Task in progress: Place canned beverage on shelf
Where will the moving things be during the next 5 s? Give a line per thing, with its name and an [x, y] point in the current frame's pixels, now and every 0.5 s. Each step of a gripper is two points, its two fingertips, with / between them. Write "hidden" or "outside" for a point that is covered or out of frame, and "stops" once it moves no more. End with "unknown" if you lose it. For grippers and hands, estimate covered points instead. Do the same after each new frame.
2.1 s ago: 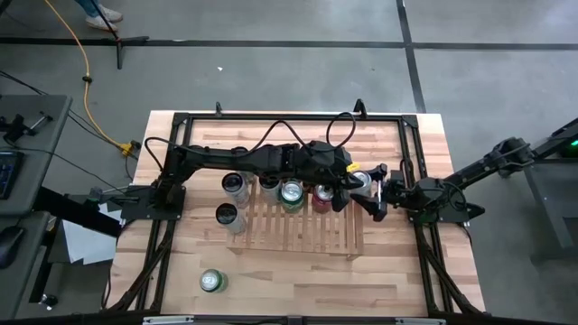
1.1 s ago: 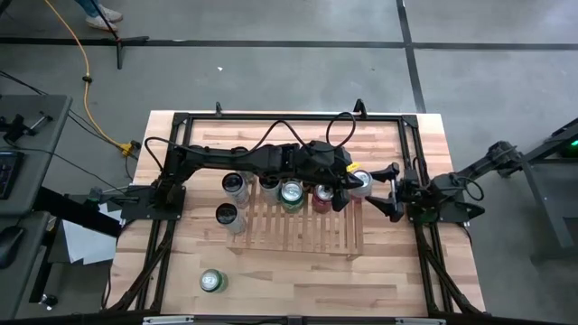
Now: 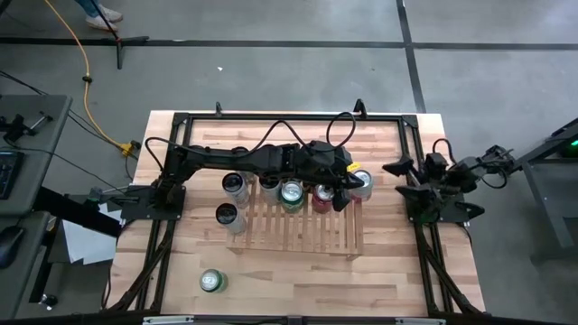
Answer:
silver and pink can: [360, 186] [360, 186] [360, 184] [361, 183] [374, 198] [382, 216] [379, 227] [373, 237] [368, 232] [364, 227] [352, 199]
robot's left gripper: [362, 183]/[362, 183] [362, 182]/[362, 182] [362, 181]/[362, 181] [362, 182]/[362, 182] [344, 170]/[344, 170] [330, 217]/[330, 217] [355, 216]/[347, 229] [359, 231]/[348, 243] [361, 236]/[348, 247] [359, 239]/[346, 250] [350, 232]/[339, 241]
robot's right gripper: [395, 186]/[382, 167] [376, 189]/[378, 170] [362, 188]/[369, 169] [355, 190]/[363, 171] [366, 199]/[365, 180] [410, 216]/[390, 193] [397, 232]/[376, 210] [387, 234]/[365, 212] [379, 225]/[359, 202] [374, 223]/[356, 199] [392, 211]/[367, 177]

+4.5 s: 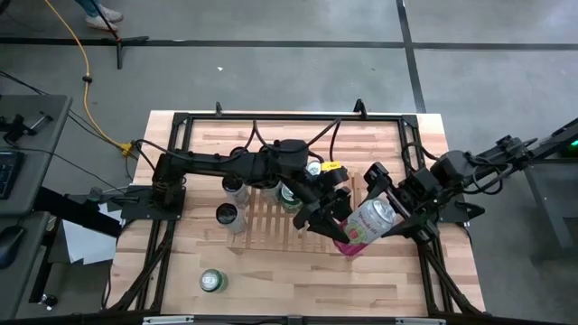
silver and pink can: [364, 227] [352, 199] [339, 171] [337, 162] [342, 165] [348, 168] [349, 176] [349, 183] stops
robot's left gripper: [359, 239]/[346, 250] [350, 232]/[339, 241] [329, 160]/[332, 180] [336, 167]/[341, 187] [332, 166]/[336, 186] [328, 161]/[331, 187] [267, 141]/[274, 168] [239, 141]/[243, 162] stops
robot's right gripper: [374, 223]/[356, 199] [392, 211]/[367, 177] [364, 176]/[357, 150] [339, 175]/[337, 150] [341, 179]/[337, 152] [347, 171]/[345, 150] [362, 173]/[366, 156] [344, 189]/[348, 173] [340, 187]/[345, 169] [339, 190]/[345, 170] [348, 186]/[352, 164]

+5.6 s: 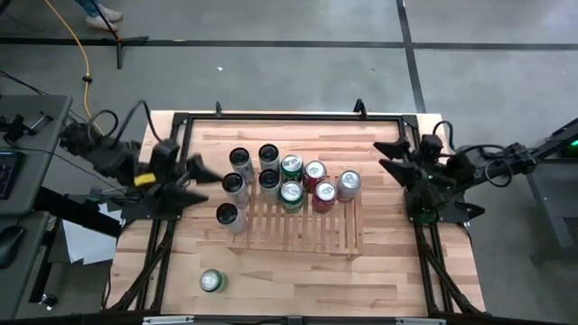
green soda can: [213, 281] [213, 281] [213, 281] [212, 282] [204, 291] [196, 299] [194, 300] [227, 271] [285, 234] [288, 229] [289, 224]
robot's left gripper: [225, 178]/[210, 196] [199, 273]/[190, 292] [193, 256]/[203, 279] [202, 265]/[210, 290] [205, 265]/[213, 289] [206, 267]/[214, 291] [181, 298]/[179, 320] [222, 256]/[213, 281] [280, 217]/[274, 239] [287, 222]/[280, 242] [290, 211]/[282, 237]
robot's right gripper: [379, 159]/[373, 144] [368, 169]/[363, 153] [363, 174]/[360, 157] [361, 176]/[359, 159] [360, 178]/[358, 160] [360, 178]/[358, 161] [360, 178]/[357, 162] [365, 201]/[353, 183] [354, 207]/[343, 188] stops

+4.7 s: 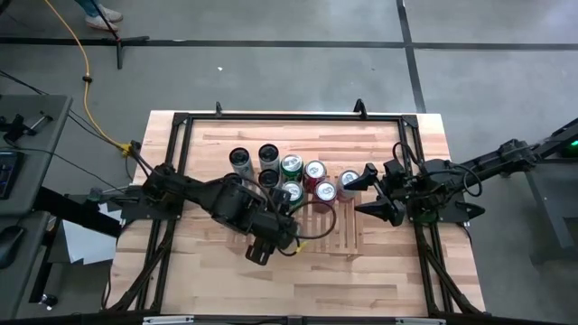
robot's left gripper: [287, 218]/[281, 238] [291, 207]/[283, 235] [295, 204]/[287, 233] [270, 166]/[272, 199] [222, 157]/[223, 166] [209, 164]/[209, 164] [200, 170]/[200, 170] [214, 185]/[214, 185] stops
robot's right gripper: [354, 207]/[343, 188] [354, 207]/[343, 188] [354, 207]/[343, 188] [354, 208]/[343, 187] [352, 204]/[343, 184] [356, 194]/[347, 172] [358, 184]/[350, 164] [363, 187]/[354, 169] [376, 186]/[366, 171] [371, 189]/[366, 167] [362, 194]/[359, 175]

